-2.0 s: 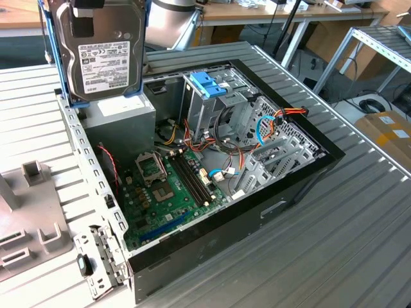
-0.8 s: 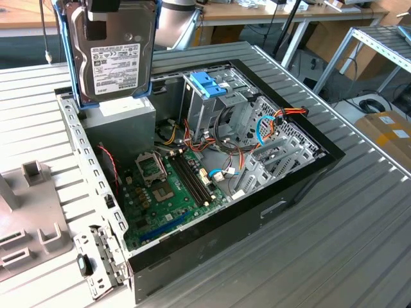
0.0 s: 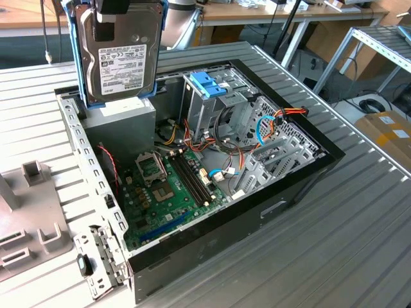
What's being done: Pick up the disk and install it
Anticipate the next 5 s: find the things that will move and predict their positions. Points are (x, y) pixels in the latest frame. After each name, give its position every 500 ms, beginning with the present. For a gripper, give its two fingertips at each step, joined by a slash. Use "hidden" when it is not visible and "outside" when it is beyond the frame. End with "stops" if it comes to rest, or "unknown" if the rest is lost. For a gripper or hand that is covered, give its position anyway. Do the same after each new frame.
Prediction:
hard disk in blue caddy: (118, 52) (121, 53) (125, 53) (129, 54) (132, 54) (136, 55) (140, 56) (144, 57) (148, 57) (150, 58) (153, 58)
gripper: (95, 27)/(104, 41) (100, 28)/(108, 41) (104, 29)/(113, 42) (108, 30)/(117, 43) (112, 31)/(120, 44) (117, 32)/(125, 45) (121, 33)/(130, 46) (125, 34)/(134, 47) (129, 35)/(138, 48) (133, 36)/(142, 48) (136, 36)/(145, 49)

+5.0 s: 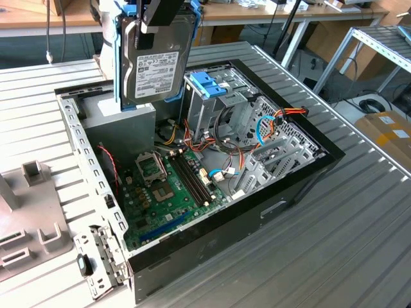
hard disk in blue caddy: (153, 58) (155, 59) (158, 59) (160, 60) (164, 61) (170, 64) (176, 68) (178, 70) (180, 71) (182, 73) (184, 75)
gripper: (136, 36)/(145, 49) (139, 37)/(147, 50) (141, 38)/(150, 50) (144, 38)/(153, 51) (146, 39)/(155, 51) (160, 44)/(169, 57) (163, 47)/(172, 60) (165, 49)/(174, 62) (166, 50)/(176, 63) (169, 52)/(178, 65) (171, 55)/(181, 67)

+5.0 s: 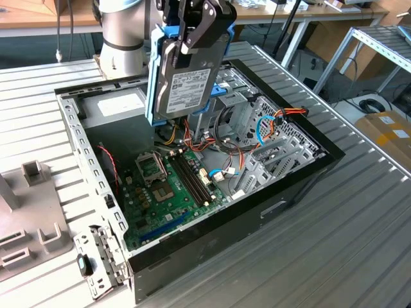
hard disk in blue caddy: (184, 75) (187, 77) (190, 79) (193, 81) (198, 83) (202, 85) (206, 87) (210, 88) (213, 90) (217, 91) (220, 92)
gripper: (171, 55)/(181, 67) (174, 57)/(184, 70) (177, 59)/(187, 71) (181, 60)/(191, 73) (185, 62)/(195, 75) (190, 65)/(200, 77) (196, 67)/(206, 80) (199, 69)/(209, 81) (203, 70)/(213, 83) (207, 71)/(217, 84) (211, 73)/(221, 85)

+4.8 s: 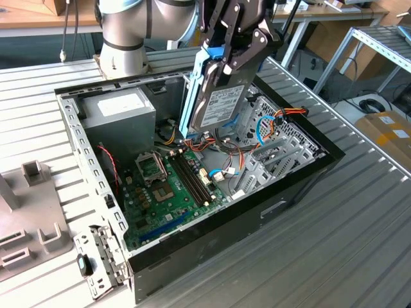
hard disk in blue caddy: (219, 92) (222, 93) (226, 93) (229, 94) (235, 99) (239, 103) (242, 106) (246, 109) (251, 111) (255, 113) (260, 114)
gripper: (209, 72)/(220, 85) (213, 73)/(224, 85) (217, 74)/(227, 86) (222, 75)/(232, 87) (227, 80)/(238, 92) (232, 84)/(243, 96) (236, 87)/(247, 100) (241, 90)/(252, 103) (245, 92)/(256, 105) (250, 94)/(261, 107) (255, 95)/(267, 108)

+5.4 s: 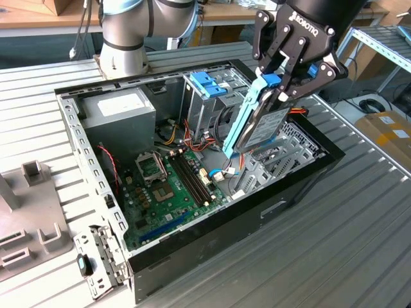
hard disk in blue caddy: (264, 114) (270, 115) (276, 116) (282, 116) (285, 116) (289, 115) (294, 113) (299, 112) (303, 111) stops
gripper: (260, 96)/(271, 108) (264, 98)/(276, 111) (270, 99)/(282, 112) (280, 99)/(292, 111) (284, 99)/(296, 111) (287, 98)/(300, 111) (295, 96)/(307, 108) (302, 94)/(314, 106) (308, 92)/(320, 104) stops

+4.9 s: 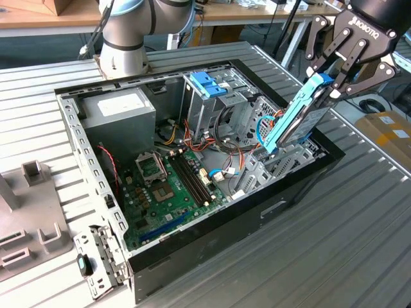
gripper: (308, 92)/(320, 104) (308, 92)/(320, 104) (309, 90)/(321, 101) (312, 85)/(324, 97) (312, 85)/(325, 96) (312, 85)/(325, 96) (312, 85)/(325, 96) (309, 86)/(322, 97) stops

